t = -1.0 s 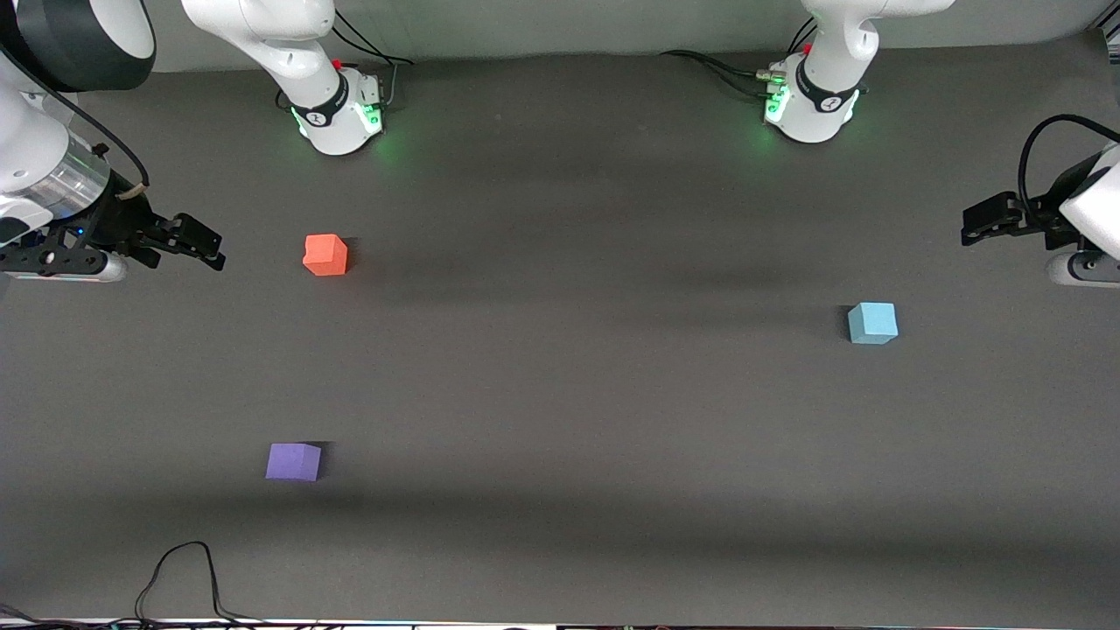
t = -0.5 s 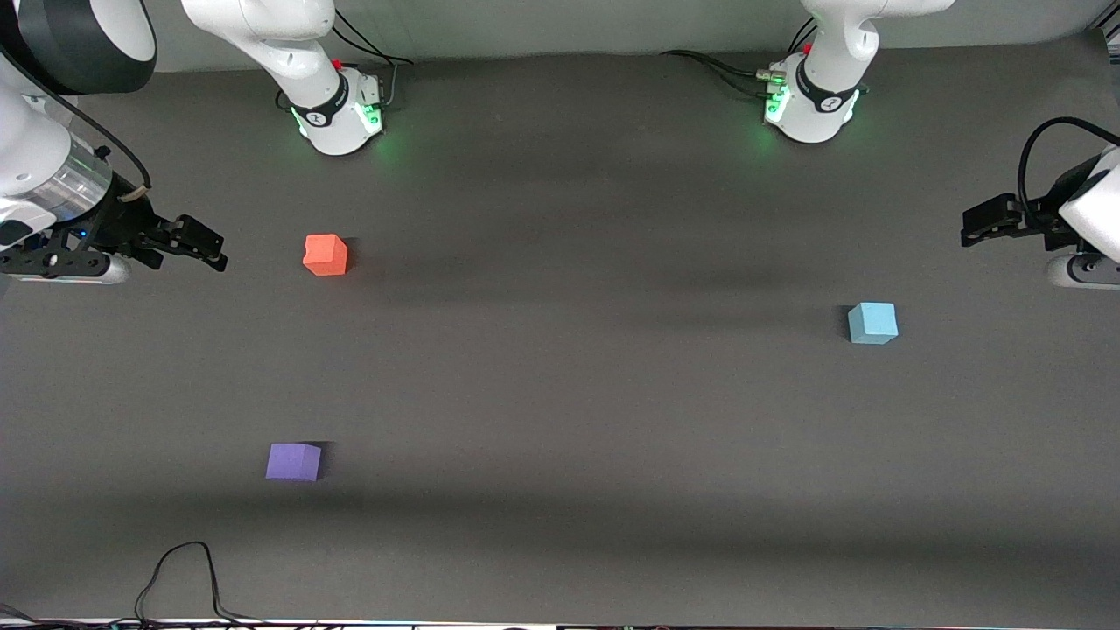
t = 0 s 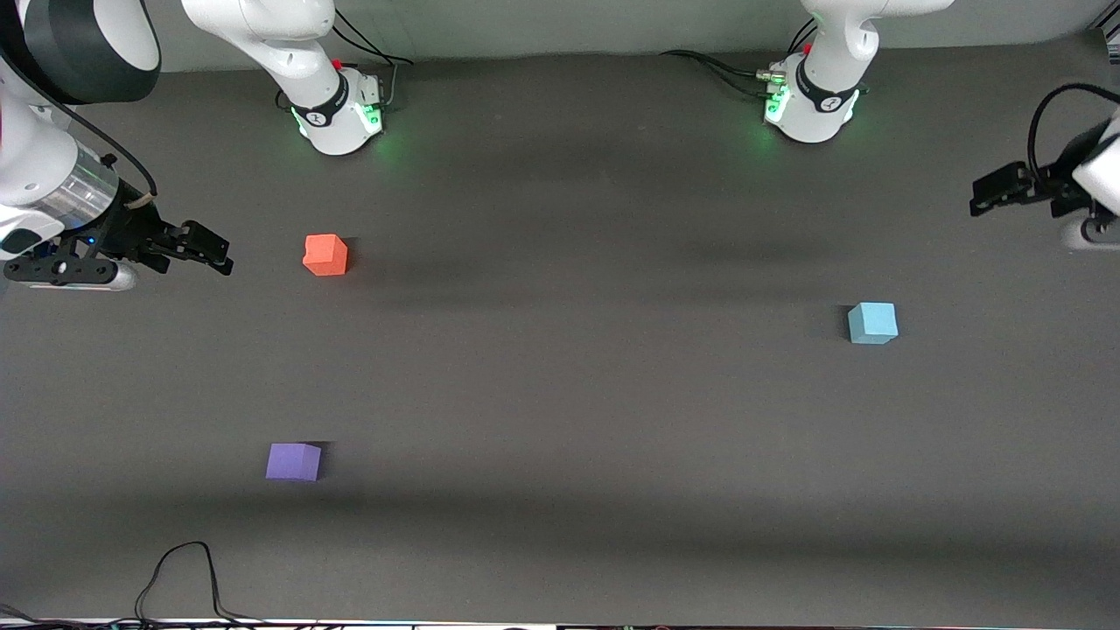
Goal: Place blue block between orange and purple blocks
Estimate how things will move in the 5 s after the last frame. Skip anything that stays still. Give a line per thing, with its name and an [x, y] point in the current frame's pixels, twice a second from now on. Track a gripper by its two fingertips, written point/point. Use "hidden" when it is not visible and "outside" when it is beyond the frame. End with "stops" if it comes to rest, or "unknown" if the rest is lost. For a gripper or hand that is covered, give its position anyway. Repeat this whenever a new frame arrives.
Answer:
light blue block: [873, 322] [873, 322] [873, 322] [873, 322] [873, 322] [876, 323] [868, 323] [811, 323] [722, 325] [632, 326] [593, 327]
robot's left gripper: [975, 209]/[1051, 210] [949, 199]/[1017, 199] [890, 260]/[946, 261] [863, 293]/[914, 297] [857, 305]/[905, 310] [861, 318]/[901, 322] [866, 321]/[893, 323] [814, 317]/[844, 317] [655, 300]/[685, 296] [575, 317]/[601, 312] [572, 323]/[606, 318]
robot's right gripper: [170, 268]/[228, 270] [179, 276]/[236, 278] [196, 291]/[252, 292] [204, 294]/[258, 295] [207, 295]/[261, 296] [227, 305]/[280, 307] [231, 311]/[283, 312] [237, 311]/[289, 312] [256, 322]/[308, 323] [319, 342]/[369, 345] [364, 349]/[412, 354]

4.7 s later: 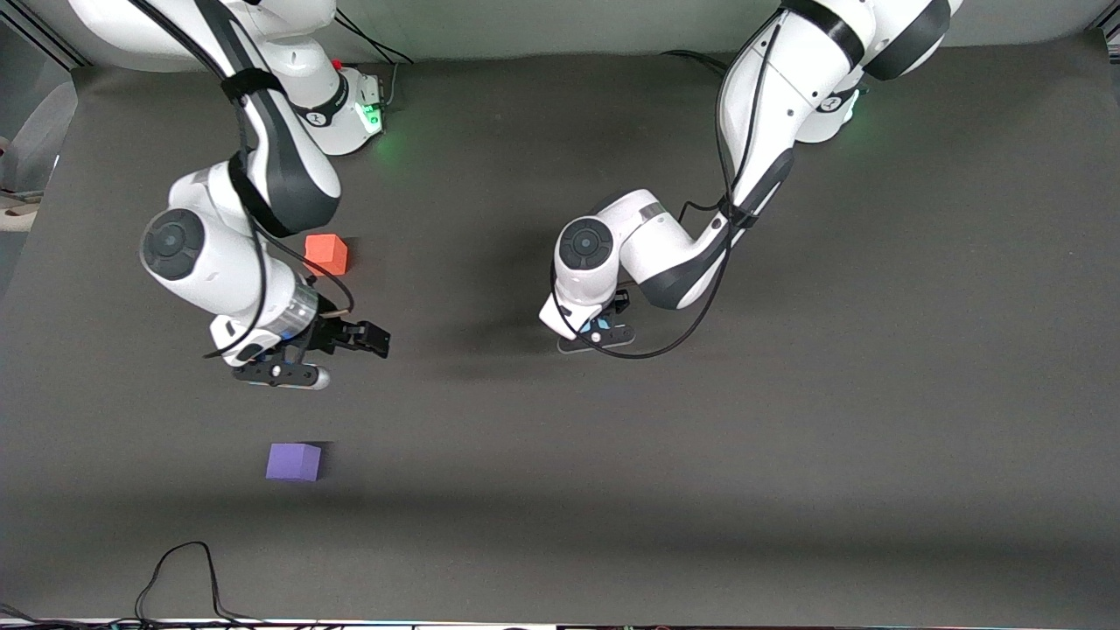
light blue block: [593, 327] [592, 326] [591, 325] [590, 324] [590, 325] [590, 326] [477, 333] [365, 341] [314, 347] stops
robot's left gripper: [576, 321]/[601, 316] [583, 327]/[630, 320] [708, 320]/[767, 313] [920, 323]/[985, 315] [998, 327]/[1065, 320] [1009, 309]/[1084, 303] [987, 285]/[1066, 281] [966, 274]/[1046, 271] [966, 265]/[1045, 263] [963, 247]/[1042, 246] [955, 247]/[1031, 246]
robot's right gripper: [335, 348]/[384, 352] [376, 348]/[425, 354] [479, 340]/[527, 337] [556, 334]/[603, 332] [584, 316]/[627, 312] [573, 325]/[599, 324] [481, 352]/[509, 356] [331, 340]/[359, 345] [301, 339]/[326, 344] [305, 344]/[330, 348] [279, 337]/[322, 344]

